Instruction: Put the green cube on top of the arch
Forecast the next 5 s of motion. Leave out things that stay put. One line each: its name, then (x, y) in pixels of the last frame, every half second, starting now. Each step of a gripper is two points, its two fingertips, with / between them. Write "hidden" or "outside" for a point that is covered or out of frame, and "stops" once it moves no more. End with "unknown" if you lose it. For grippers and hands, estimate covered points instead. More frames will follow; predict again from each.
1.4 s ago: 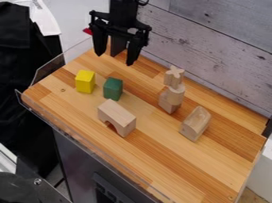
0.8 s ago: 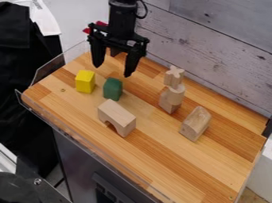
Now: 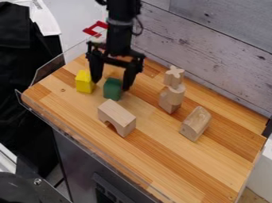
green cube: (113, 89) (113, 89) (115, 87) (124, 50) (120, 48) (111, 74) (116, 97) (114, 105) stops
black robot gripper: (95, 82)/(125, 91) (98, 87)/(121, 93) (102, 89)/(120, 93) (109, 48)/(128, 54) (102, 43)/(119, 50) (91, 68)/(108, 77) (97, 91)/(112, 101) (95, 100)/(110, 110) (95, 103)/(110, 113) (95, 91)/(117, 102) (92, 57)/(123, 68)

